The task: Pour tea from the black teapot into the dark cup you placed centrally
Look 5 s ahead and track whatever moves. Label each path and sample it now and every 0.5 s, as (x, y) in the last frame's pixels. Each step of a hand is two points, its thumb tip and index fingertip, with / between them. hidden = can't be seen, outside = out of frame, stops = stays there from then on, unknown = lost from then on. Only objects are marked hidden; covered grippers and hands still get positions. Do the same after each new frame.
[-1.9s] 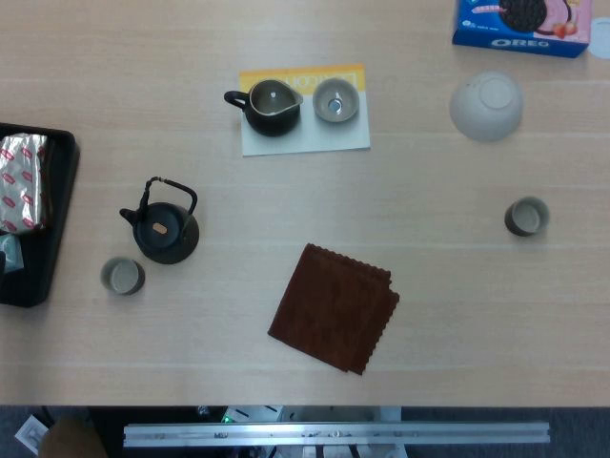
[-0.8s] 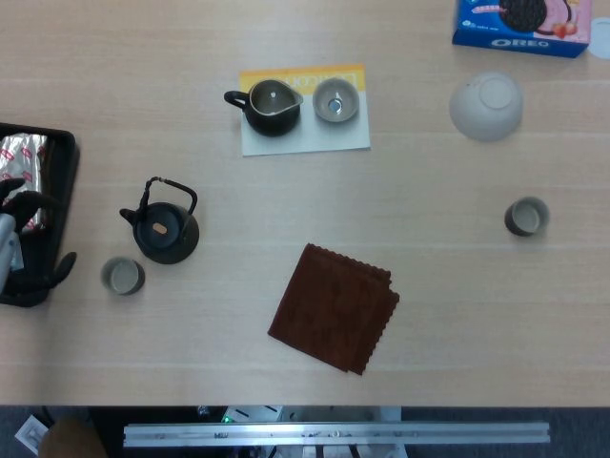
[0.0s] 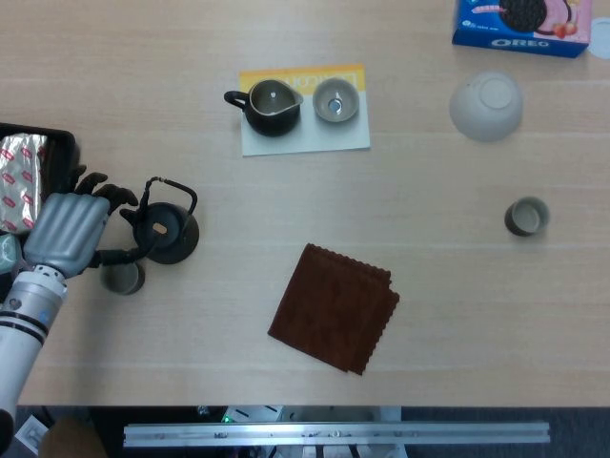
black teapot: (165, 227) (165, 227) (166, 227) (180, 242) (187, 247) (187, 247) (187, 247) (186, 246) (182, 229) (177, 211) (173, 200)
left hand: (158, 238)/(136, 203) (152, 223)/(129, 192) (165, 221)/(145, 187) (193, 254)/(184, 203) (201, 276)/(208, 211) (192, 290)/(213, 207) (197, 283)/(218, 203) (188, 277)/(210, 197) (171, 259)/(195, 181) (154, 235)/(180, 160) (143, 213)/(168, 138)

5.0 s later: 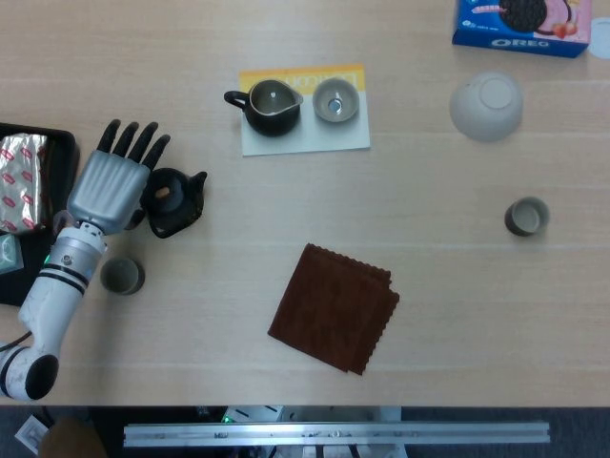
black teapot: (173, 200) (173, 200) (173, 200) (173, 200) (172, 200) (165, 203) (156, 204) stops
left hand: (143, 213)/(168, 138) (150, 229)/(177, 148) (212, 236)/(201, 162) (234, 260)/(223, 207) (232, 265)/(221, 214) (216, 281)/(206, 229) (199, 291)/(188, 237) (185, 276)/(159, 231) (175, 263)/(142, 219) (183, 261)/(151, 223) (185, 265)/(155, 226)

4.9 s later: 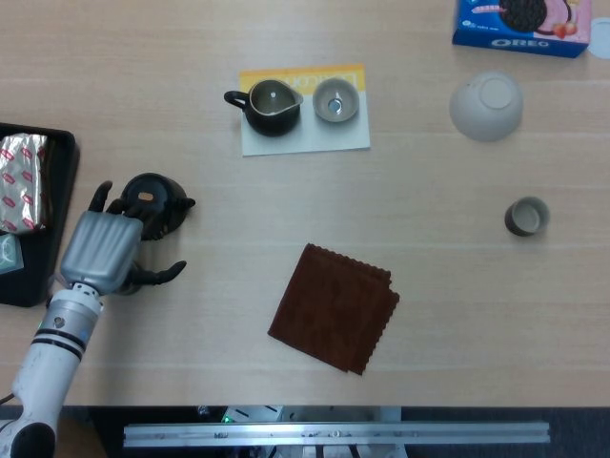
black teapot: (153, 204) (154, 205) (155, 207) (155, 210) (157, 213) (160, 216) (162, 217) (164, 223) (146, 208) (127, 191) (125, 177)
left hand: (185, 263)/(154, 225) (186, 271)/(156, 230) (187, 277)/(158, 236) (190, 278)/(161, 240) (196, 275)/(164, 245) (204, 265)/(166, 246) (205, 244)/(165, 232) (197, 219)/(162, 216) (179, 193)/(146, 196) (160, 179)/(123, 176) (148, 150)/(114, 162)

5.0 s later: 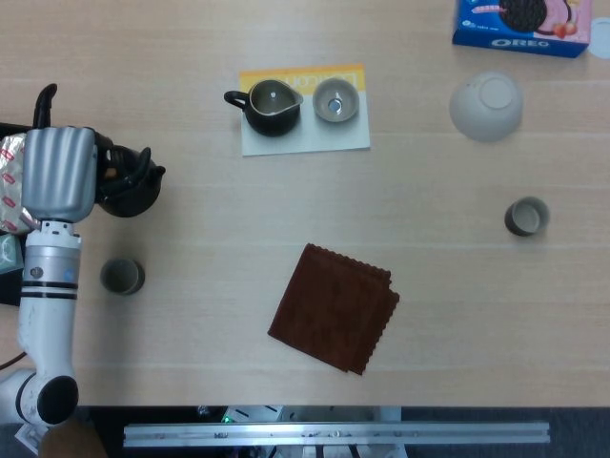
black teapot: (125, 177) (112, 178) (103, 180) (105, 187) (99, 193) (83, 194) (77, 196) (73, 198) (72, 198) (70, 198) (66, 200)
small dark cup: (527, 217) (527, 217) (527, 217) (527, 217) (527, 217) (527, 217) (527, 217) (521, 215) (431, 213) (350, 212) (310, 212)
left hand: (148, 150)/(114, 162) (138, 156)/(110, 165) (131, 163)/(108, 169) (134, 173)/(111, 177) (128, 180)/(104, 183) (114, 181)/(91, 184) (109, 184)/(85, 187) (105, 186)/(81, 189) (103, 186)/(79, 189) (102, 187)/(78, 190) (98, 189)/(74, 192)
right hand: outside outside outside outside (594, 258)/(569, 188) (567, 247)/(543, 187) (545, 241)/(524, 189) (531, 236)/(512, 194) (443, 233)/(420, 192) (363, 229)/(336, 191) (325, 226)/(292, 193)

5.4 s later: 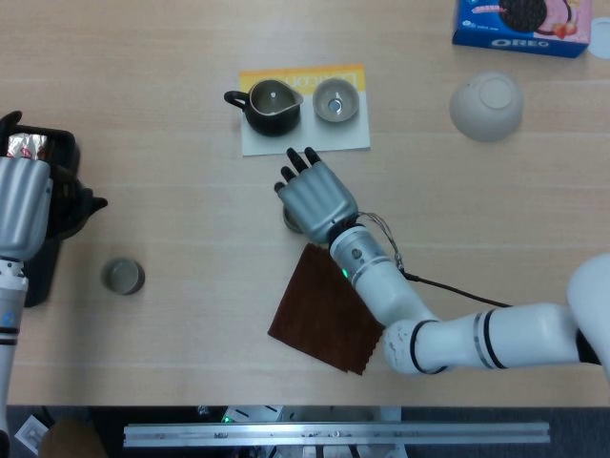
black teapot: (56, 200) (55, 201) (56, 203) (64, 202) (84, 199) (121, 195) (166, 192) (192, 183) (213, 179) (235, 179) (248, 178)
left hand: (88, 190)/(64, 192) (86, 190)/(62, 192) (88, 193)/(64, 195) (96, 192)/(72, 193) (118, 190)/(94, 191) (159, 189)/(137, 187) (207, 189)/(186, 183) (232, 182)/(214, 175) (251, 179)/(235, 171) (273, 179)/(256, 170) (285, 177)/(270, 170)
right hand: (315, 227)/(281, 196) (310, 230)/(275, 202) (315, 224)/(282, 200) (330, 207)/(287, 159) (400, 181)/(356, 114) (531, 161)/(498, 84) (594, 180)/(568, 100) (608, 193)/(590, 112) (608, 195)/(600, 114) outside outside

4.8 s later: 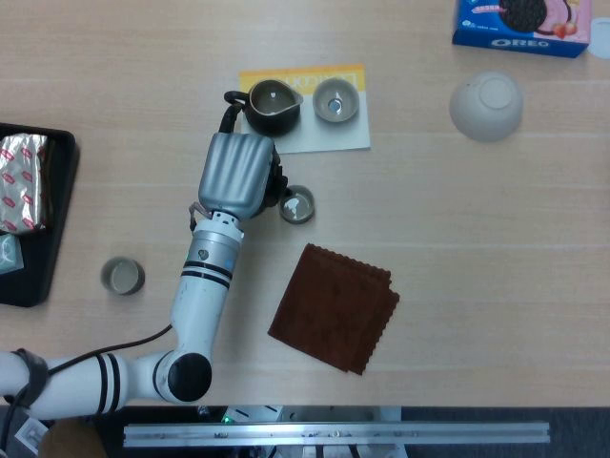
black teapot: (247, 177) (249, 178) (257, 181) (264, 182) (263, 181) (260, 180) (256, 179) (255, 179) (253, 179) (246, 179) (239, 177)
left hand: (284, 177)/(268, 170) (287, 177)/(273, 171) (296, 181)/(283, 174) (304, 185)/(292, 179) (304, 187)/(293, 181) (301, 189)/(292, 181) (298, 190)/(290, 181) (297, 190)/(288, 181) (293, 186)/(283, 179) (284, 177)/(268, 172) (276, 171)/(256, 167)

